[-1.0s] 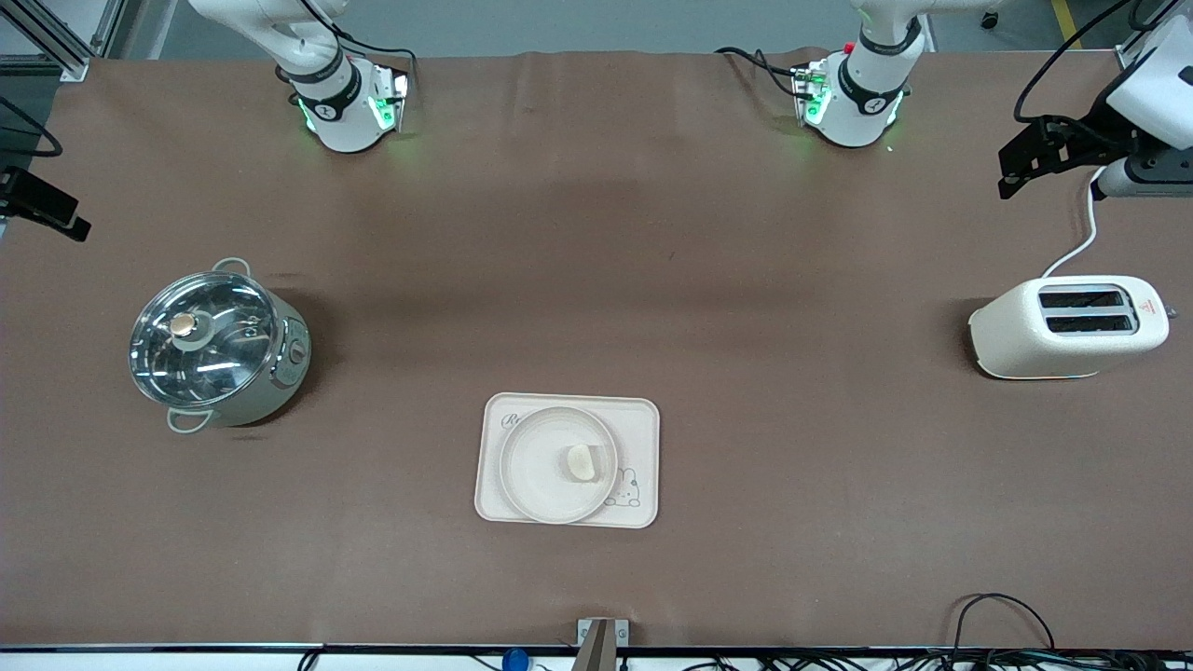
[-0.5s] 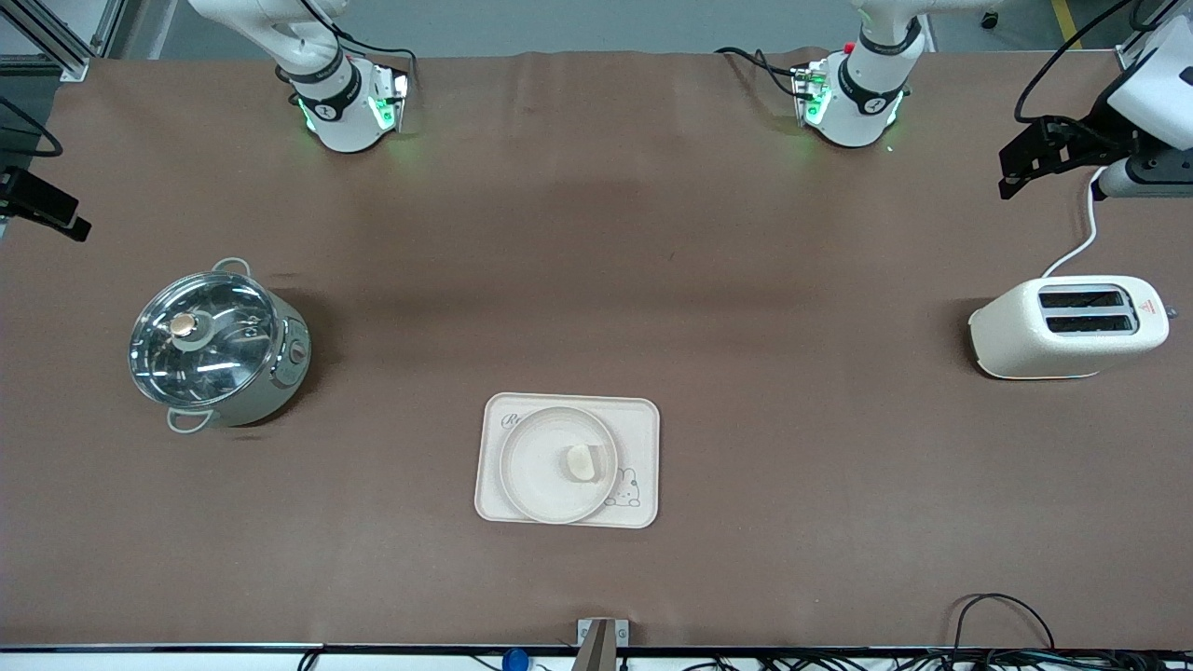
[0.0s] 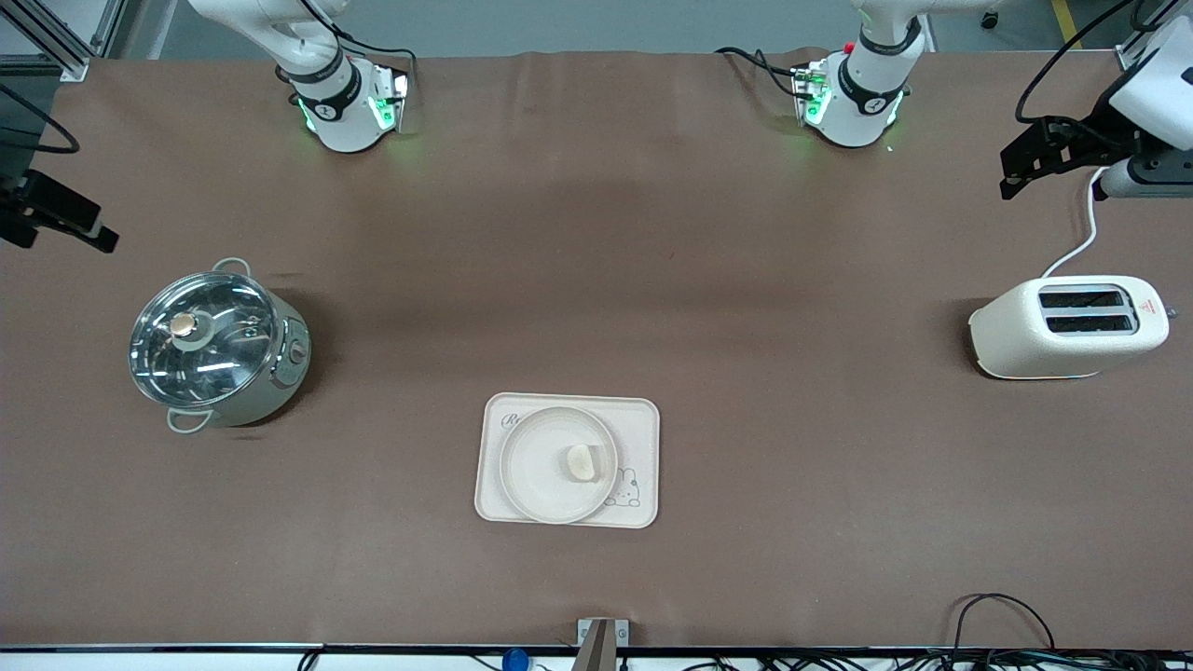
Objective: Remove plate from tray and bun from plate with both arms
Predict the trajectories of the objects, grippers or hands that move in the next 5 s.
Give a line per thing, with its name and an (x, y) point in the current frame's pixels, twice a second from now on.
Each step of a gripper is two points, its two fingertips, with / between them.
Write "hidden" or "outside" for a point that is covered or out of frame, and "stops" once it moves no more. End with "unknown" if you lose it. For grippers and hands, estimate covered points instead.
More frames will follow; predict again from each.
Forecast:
round cream plate: (557, 464) (557, 464) (557, 464) (557, 464) (557, 464) (558, 464) (562, 465) (574, 455) (596, 380) (606, 331) (595, 323)
small pale bun: (582, 462) (582, 462) (582, 462) (582, 462) (582, 462) (582, 462) (586, 464) (595, 464) (619, 385) (629, 335) (616, 329)
robot's left gripper: (1006, 193)/(1091, 194) (1003, 196)/(1087, 197) (994, 209)/(1076, 210) (994, 222)/(1074, 222) (996, 225)/(1076, 225) (994, 225)/(1073, 225) (994, 225)/(1073, 225) (991, 225)/(1070, 225) (955, 231)/(1032, 235) (859, 299)/(925, 294) (752, 346)/(806, 325)
robot's right gripper: (36, 241)/(112, 245) (237, 341)/(293, 341) (433, 403)/(481, 411) (459, 433)/(501, 444) (488, 455)/(519, 462) (496, 459)/(517, 464) (505, 465)/(507, 465) (520, 454)/(521, 454) (557, 372)/(558, 372) (550, 324)/(551, 324) (537, 321)/(540, 320)

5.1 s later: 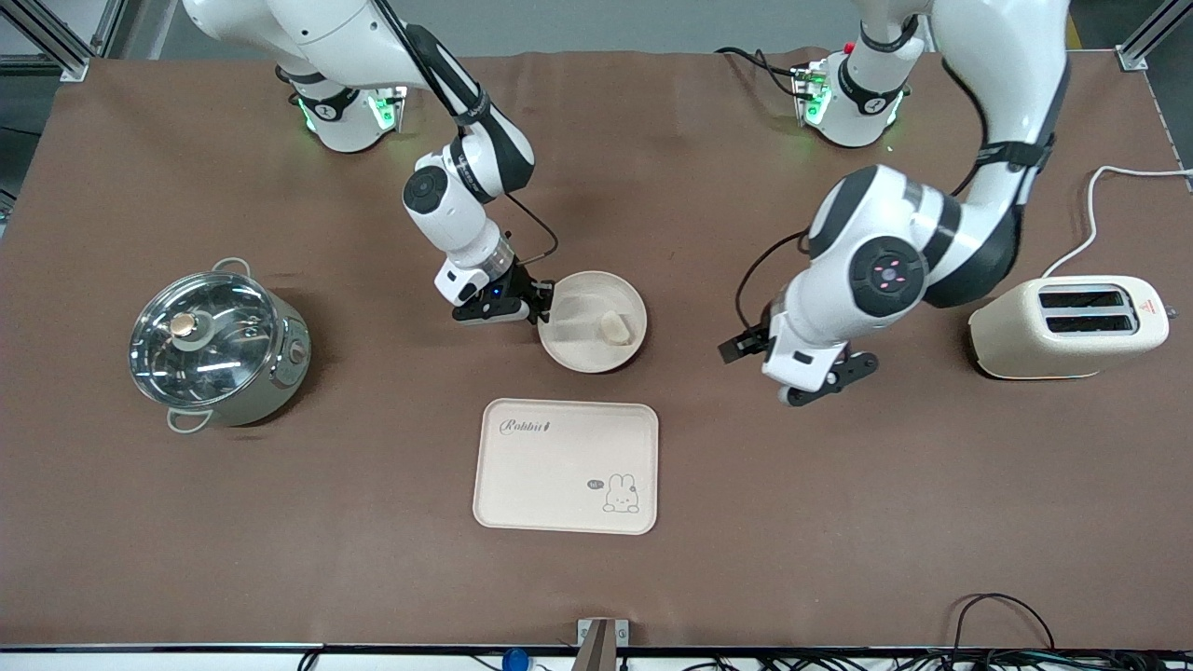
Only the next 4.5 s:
small pale bun: (613, 328) (613, 328) hidden hidden hidden (790, 421) (821, 424) (845, 427) stops
robot's left gripper: (732, 352)/(783, 328) (658, 356)/(699, 323) (595, 344)/(630, 314) (600, 338)/(624, 317) (607, 339)/(616, 331) (713, 406)/(722, 395) (826, 441)/(837, 430) (833, 445)/(855, 425) (859, 456)/(903, 425) (997, 356)/(1072, 336)
robot's right gripper: (535, 321)/(544, 320) (507, 316)/(549, 312) (398, 332)/(452, 330) (210, 303)/(274, 310) (46, 225)/(117, 239) outside/(72, 243) outside/(71, 244) (6, 222)/(86, 236) stops

